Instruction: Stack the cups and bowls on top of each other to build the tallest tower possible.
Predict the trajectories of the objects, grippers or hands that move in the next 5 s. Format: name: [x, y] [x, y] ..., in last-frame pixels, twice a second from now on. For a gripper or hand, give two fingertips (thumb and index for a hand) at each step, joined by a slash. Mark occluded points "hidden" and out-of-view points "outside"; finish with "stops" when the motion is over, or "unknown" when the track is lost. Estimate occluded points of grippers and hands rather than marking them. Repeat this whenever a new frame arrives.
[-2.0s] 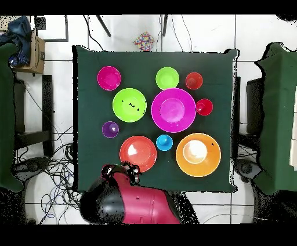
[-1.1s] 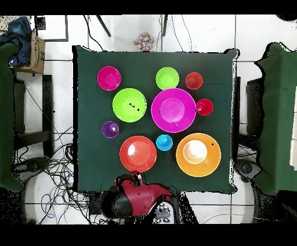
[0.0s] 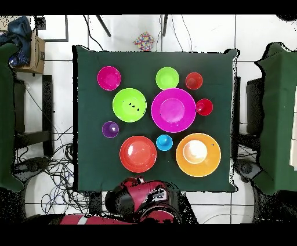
gripper: [137, 177]/[137, 177] [137, 171]/[137, 171] [134, 162]/[134, 162] [128, 150]/[128, 150] [130, 159]/[130, 159] [133, 164]/[133, 164] [132, 154]/[132, 154] [134, 153]/[134, 153] [134, 153]/[134, 153] [132, 154]/[137, 151] [131, 154]/[139, 151]

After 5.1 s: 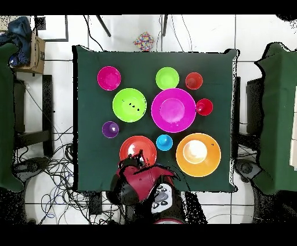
human hand: outside outside outside outside outside [276, 55]/[285, 54] [273, 73]/[282, 71] outside outside outside outside
gripper: [131, 154]/[139, 150] [137, 158]/[146, 155] [154, 163]/[162, 161] [160, 164]/[169, 162] [158, 160]/[165, 158] [160, 162]/[167, 159] [160, 162]/[168, 159] [168, 164]/[176, 161] [169, 160]/[177, 157] [165, 155]/[174, 152] [166, 154]/[175, 152]

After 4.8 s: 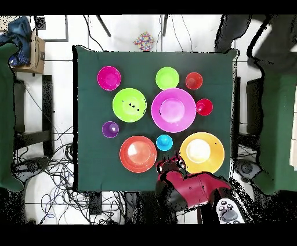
gripper: [165, 154]/[174, 151] [168, 155]/[177, 152] [171, 154]/[179, 152] [168, 162]/[176, 159] [167, 170]/[175, 166] [174, 165]/[182, 162] [178, 160]/[187, 157] [171, 161]/[179, 157] [168, 166]/[176, 162] [170, 167]/[178, 163] [174, 170]/[182, 166]

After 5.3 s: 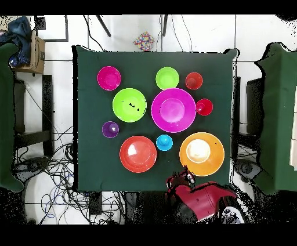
gripper: [175, 171]/[183, 167] [176, 172]/[184, 168] [175, 173]/[183, 169] [176, 176]/[184, 172] [178, 175]/[185, 171] [180, 170]/[187, 166] [181, 169]/[189, 166] [178, 166]/[186, 162] [175, 165]/[183, 162] [171, 169]/[179, 165] [170, 169]/[178, 165]

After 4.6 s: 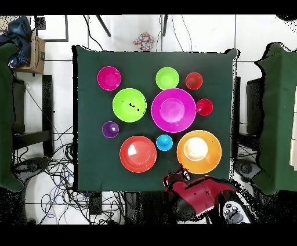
gripper: [170, 169]/[178, 165] [171, 169]/[179, 164] [171, 164]/[179, 160] [165, 162]/[173, 158] [159, 160]/[167, 156] [153, 156]/[162, 152] [142, 155]/[151, 152] [137, 156]/[147, 155] [138, 154]/[148, 153] [133, 149]/[143, 147] [125, 155]/[134, 152]

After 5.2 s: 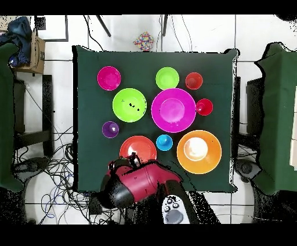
gripper: [123, 156]/[132, 153] [117, 154]/[126, 151] [116, 152]/[124, 149] [121, 156]/[129, 152] [124, 159]/[132, 156] [125, 161]/[133, 157] [127, 161]/[134, 157] [127, 159]/[135, 155] [128, 158]/[135, 154] [127, 152]/[134, 149] [122, 147]/[130, 144]

